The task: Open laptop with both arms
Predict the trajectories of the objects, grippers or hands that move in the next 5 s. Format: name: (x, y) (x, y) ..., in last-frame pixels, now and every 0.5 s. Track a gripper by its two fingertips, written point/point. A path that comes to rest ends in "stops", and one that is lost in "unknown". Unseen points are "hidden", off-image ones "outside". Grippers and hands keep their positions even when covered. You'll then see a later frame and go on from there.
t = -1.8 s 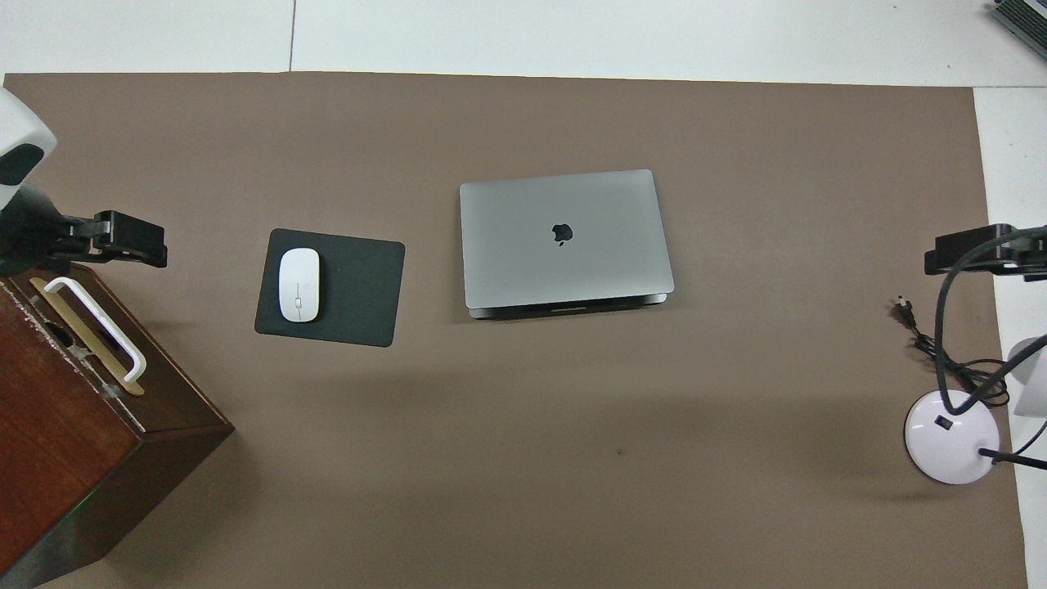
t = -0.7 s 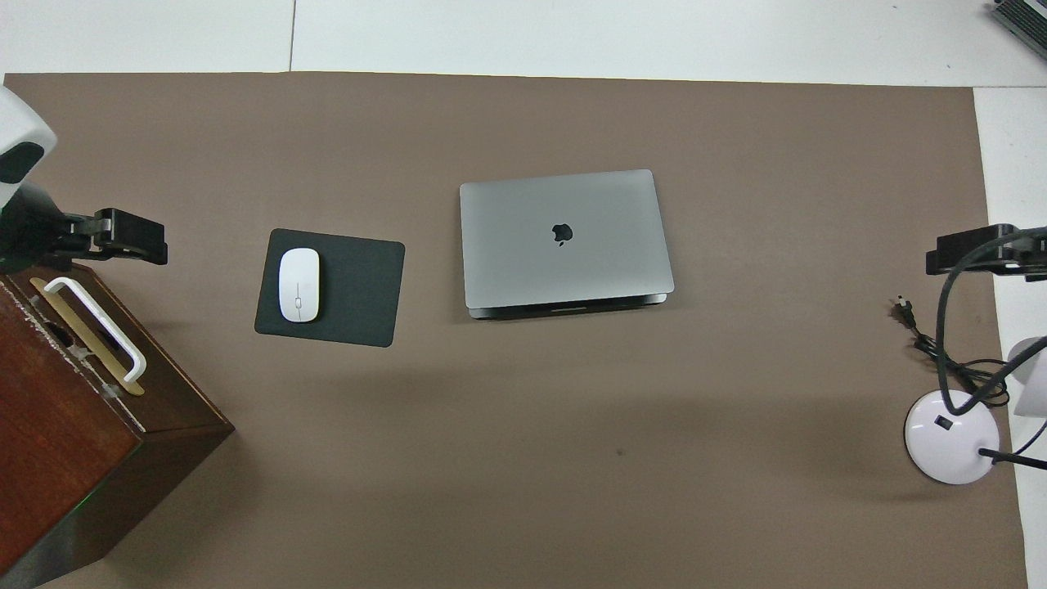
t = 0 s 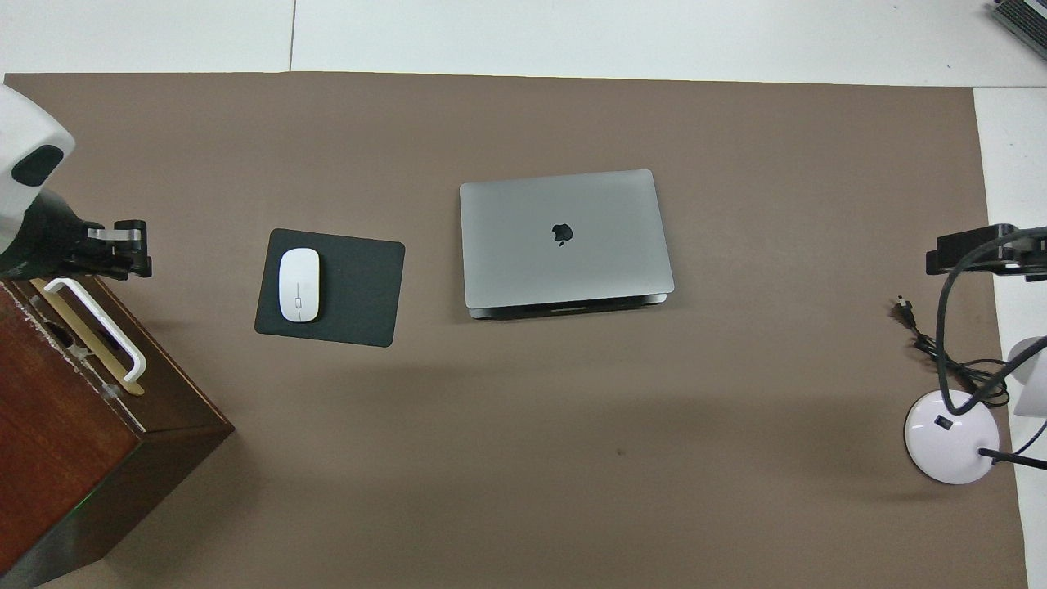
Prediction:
robot's left gripper: (135, 268)/(134, 268) (188, 288)/(187, 288) (243, 293)/(242, 294) (296, 275)/(296, 275) (325, 270)/(325, 271) (346, 275)/(347, 276) (394, 289)/(394, 289) (434, 292)/(434, 293) (457, 295)/(457, 295) (468, 300)/(468, 300) (474, 298)/(474, 299)
robot's right gripper: (1025, 270)/(933, 263) (1026, 270)/(934, 263) (1026, 270)/(934, 263) (977, 266)/(886, 270) (888, 258)/(801, 294) (822, 229)/(753, 291) (748, 224)/(698, 295) (702, 228)/(667, 301) (662, 230)/(635, 298) (641, 231)/(618, 296) (603, 248)/(589, 310)

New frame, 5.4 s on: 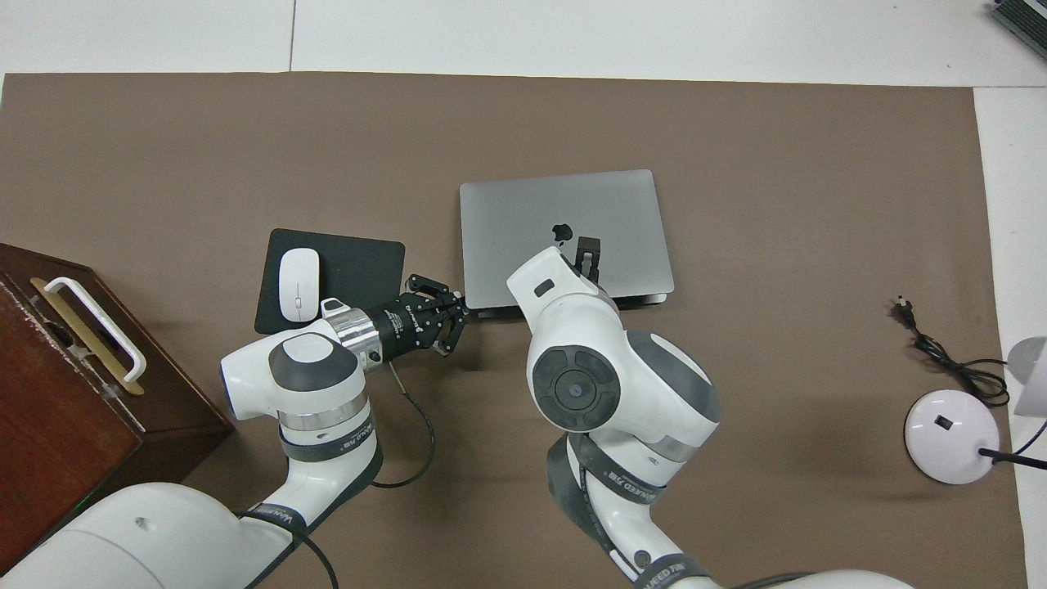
robot's right gripper: (583, 255)/(574, 315) (572, 261)/(565, 318) (566, 264)/(559, 320) (573, 252)/(565, 308) (574, 244)/(565, 301) (574, 240)/(565, 297) (569, 234)/(561, 291) (571, 223)/(561, 281) (578, 203)/(566, 263) (583, 187)/(569, 248) (584, 177)/(569, 238)

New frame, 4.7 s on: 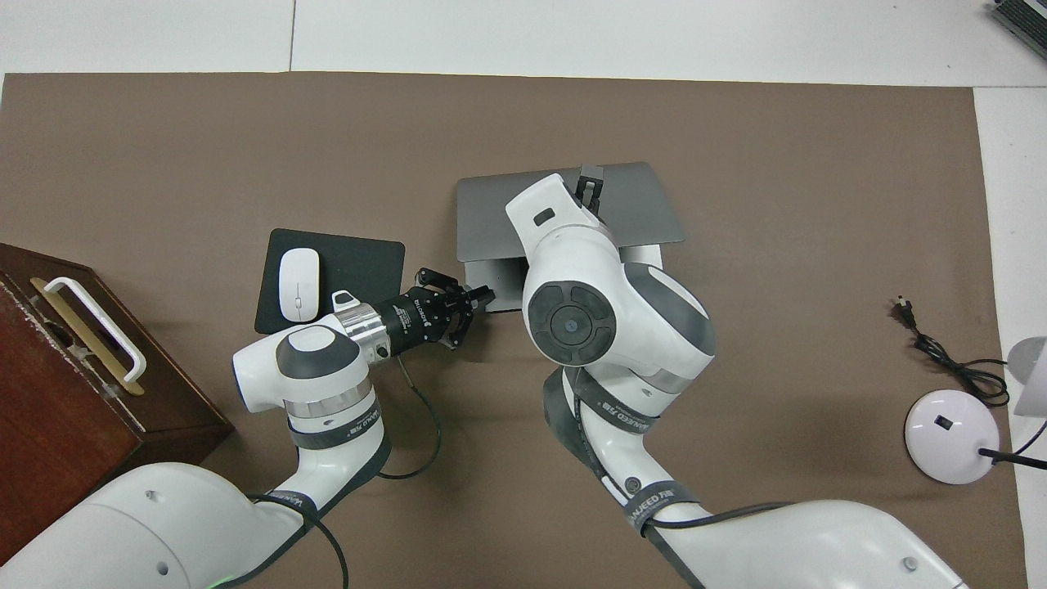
robot's right gripper: (584, 183)/(569, 244) (583, 170)/(569, 232) (584, 158)/(569, 221) (586, 149)/(571, 213) (589, 136)/(574, 201) (601, 111)/(583, 178) (600, 102)/(583, 164) (599, 93)/(581, 156) (601, 81)/(580, 149) (601, 73)/(581, 142) (602, 64)/(581, 134)

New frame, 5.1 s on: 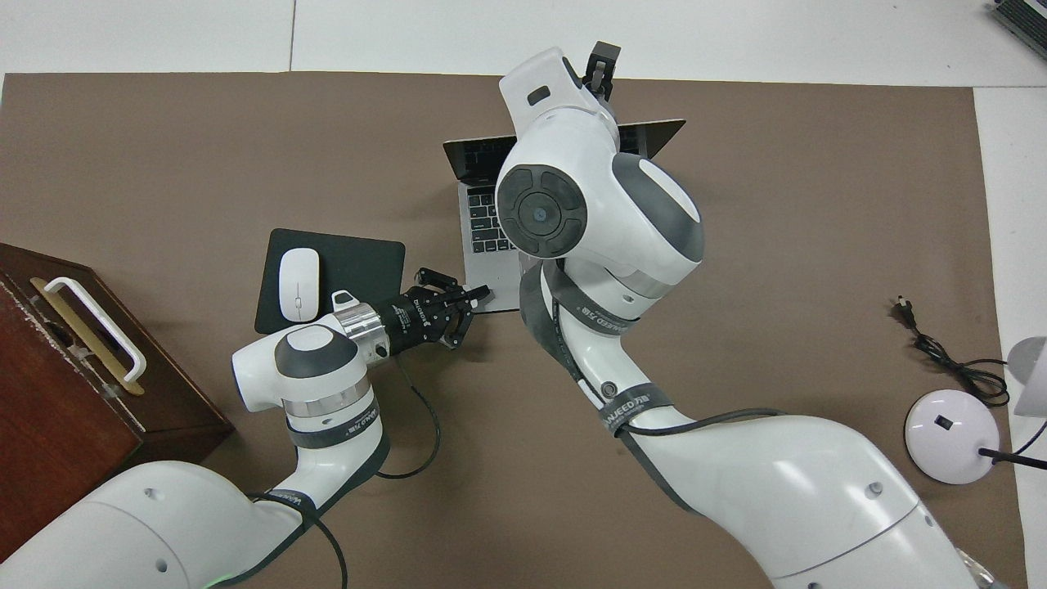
robot's left gripper: (484, 285)/(484, 286) (483, 284)/(483, 285) (483, 284)/(483, 284) (483, 284)/(483, 284) (457, 261)/(457, 261) (452, 240)/(452, 241) (449, 234)/(449, 235) (412, 225)/(412, 225) (367, 212)/(366, 213) (310, 204)/(310, 205) (255, 210)/(255, 210)
robot's right gripper: (602, 63)/(581, 132) (604, 58)/(584, 128) (641, 70)/(608, 138) (680, 86)/(636, 155) (743, 103)/(685, 169) (834, 121)/(758, 180) (896, 164)/(802, 200) (953, 195)/(850, 209) (978, 208)/(876, 210) (1000, 216)/(900, 213) (1034, 232)/(936, 223)

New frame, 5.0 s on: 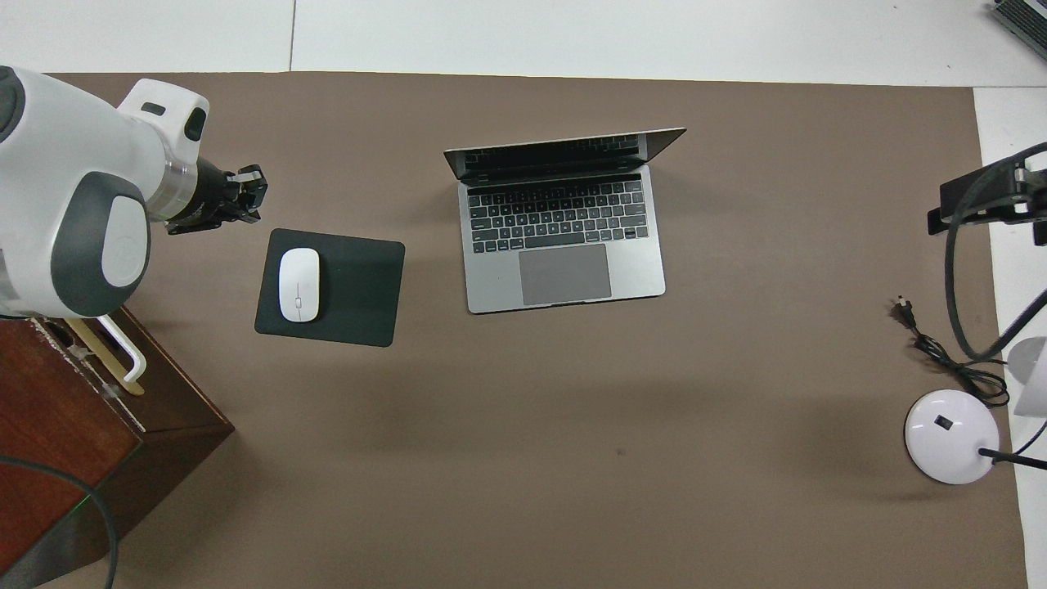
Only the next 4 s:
robot's left gripper: (254, 210)/(254, 210) (207, 238)/(206, 238) (167, 282)/(167, 282) (166, 301)/(162, 302) (178, 284)/(123, 298) (185, 263)/(102, 280) (156, 254)/(66, 262) (153, 246)/(62, 254) (153, 246)/(62, 253)
robot's right gripper: (1034, 232)/(936, 223) outside/(960, 239) outside/(990, 273) (1045, 291)/(950, 281) (1014, 286)/(923, 277) (1007, 289)/(917, 280) (1000, 287)/(910, 277) (998, 283)/(909, 274) (1007, 280)/(917, 277)

